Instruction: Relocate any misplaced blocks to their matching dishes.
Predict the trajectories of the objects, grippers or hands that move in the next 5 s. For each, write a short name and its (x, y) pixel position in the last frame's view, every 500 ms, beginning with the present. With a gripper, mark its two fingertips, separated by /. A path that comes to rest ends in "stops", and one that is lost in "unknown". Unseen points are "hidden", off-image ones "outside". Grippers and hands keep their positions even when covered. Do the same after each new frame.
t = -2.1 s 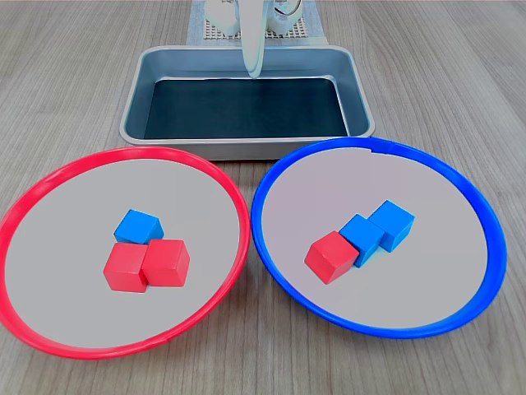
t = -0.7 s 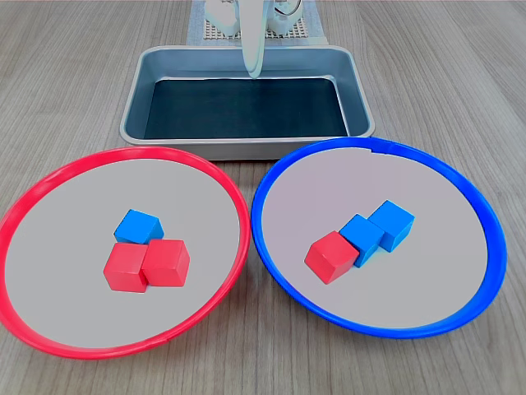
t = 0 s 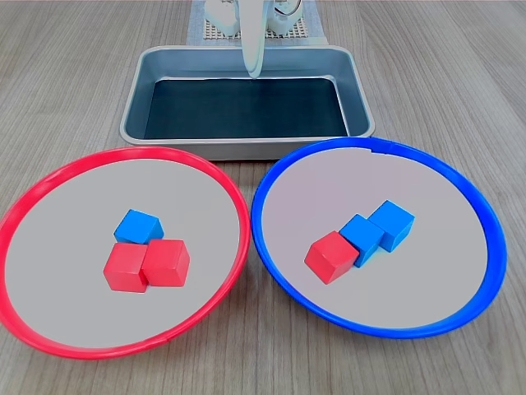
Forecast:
red cube: (331, 257) (331, 257) (331, 257) (331, 257) (331, 257) (331, 257) (331, 257) (331, 257) (331, 257) (326, 249) (258, 201)
white robot gripper: (255, 77)/(251, 70) (255, 77)/(251, 70) (261, 72)/(264, 68) (268, 68)/(276, 66) (275, 86)/(292, 92) (282, 140)/(312, 163) (289, 193)/(332, 233) (296, 231)/(347, 277) (306, 245)/(355, 280) (307, 238)/(342, 274) (250, 191)/(270, 227)

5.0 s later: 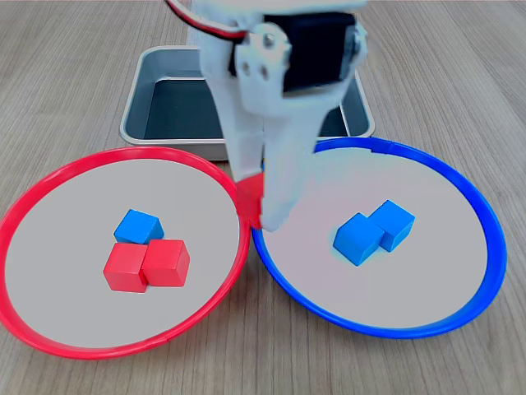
red cube: (258, 201) (89, 201) (51, 230) (67, 250) (81, 267) (85, 274) stops
white robot gripper: (250, 191)/(270, 227) (94, 195)/(77, 229) (59, 219)/(29, 260) (74, 238)/(46, 278) (85, 253)/(54, 298) (113, 232)/(99, 273) (134, 204)/(149, 236) (123, 201)/(165, 225) (114, 201)/(176, 218) (112, 216)/(169, 228) (111, 230)/(162, 239)

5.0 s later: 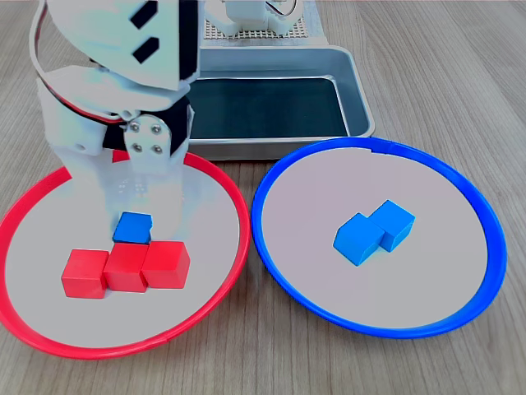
blue cube: (134, 233) (159, 200) (184, 166) (242, 201) (301, 236) (327, 251) (333, 253) (338, 254) stops
white robot gripper: (111, 230)/(162, 239) (139, 194)/(180, 214) (167, 158)/(197, 189) (226, 191)/(255, 225) (285, 224)/(312, 261) (308, 224)/(341, 256) (308, 202)/(351, 224) (301, 158)/(342, 165) outside outside (265, 53)/(263, 44)

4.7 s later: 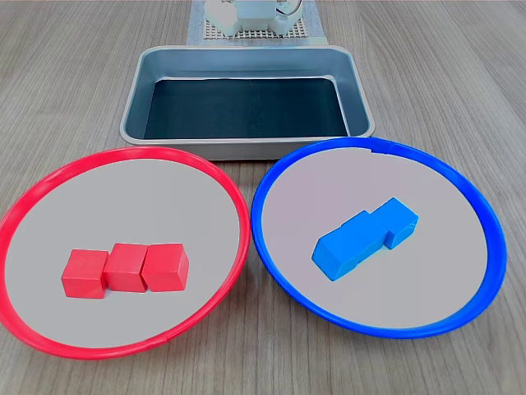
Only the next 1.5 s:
white robot gripper: outside (265, 53)/(263, 44) (266, 65)/(263, 57) (266, 75)/(262, 67)

